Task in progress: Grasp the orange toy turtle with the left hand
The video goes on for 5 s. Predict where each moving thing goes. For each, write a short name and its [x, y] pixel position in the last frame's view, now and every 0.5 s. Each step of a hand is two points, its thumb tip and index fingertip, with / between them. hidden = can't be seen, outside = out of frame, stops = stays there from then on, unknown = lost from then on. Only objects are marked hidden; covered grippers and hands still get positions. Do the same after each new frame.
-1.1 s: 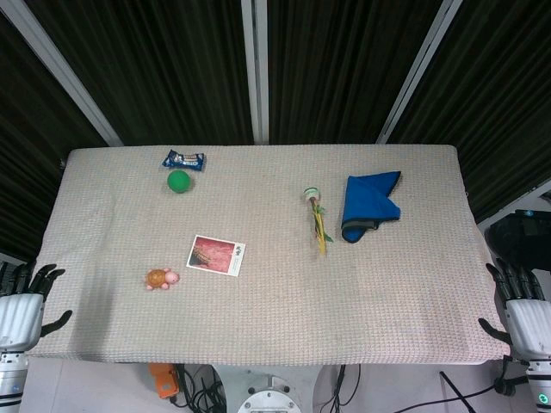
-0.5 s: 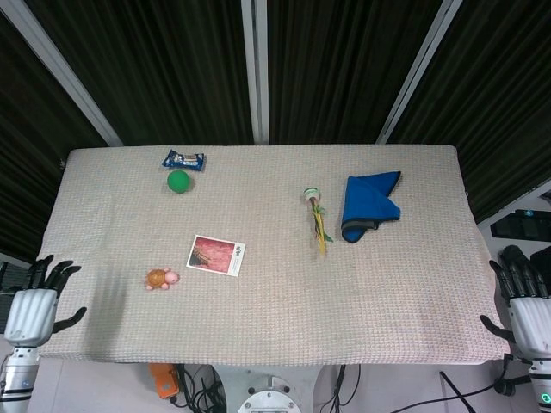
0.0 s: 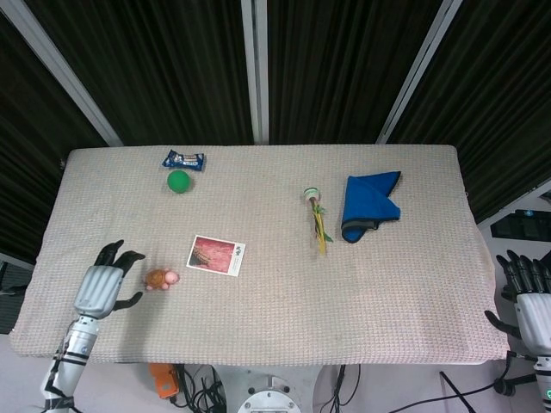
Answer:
left robot hand: [141, 293]/[144, 256] [149, 288]/[152, 257] [150, 287]/[152, 262] [152, 282]/[152, 268] [150, 279]/[150, 267] [146, 282]/[149, 262] [152, 282]/[155, 263] [154, 281]/[157, 266] [154, 281]/[155, 268] [155, 285]/[159, 260] [159, 284]/[165, 257]

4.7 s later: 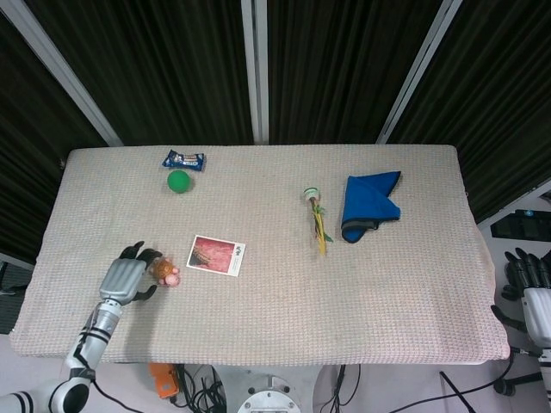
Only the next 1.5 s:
left robot hand: [155, 286]/[161, 255] [162, 282]/[168, 258] [163, 280]/[165, 263] [161, 282]/[162, 267]

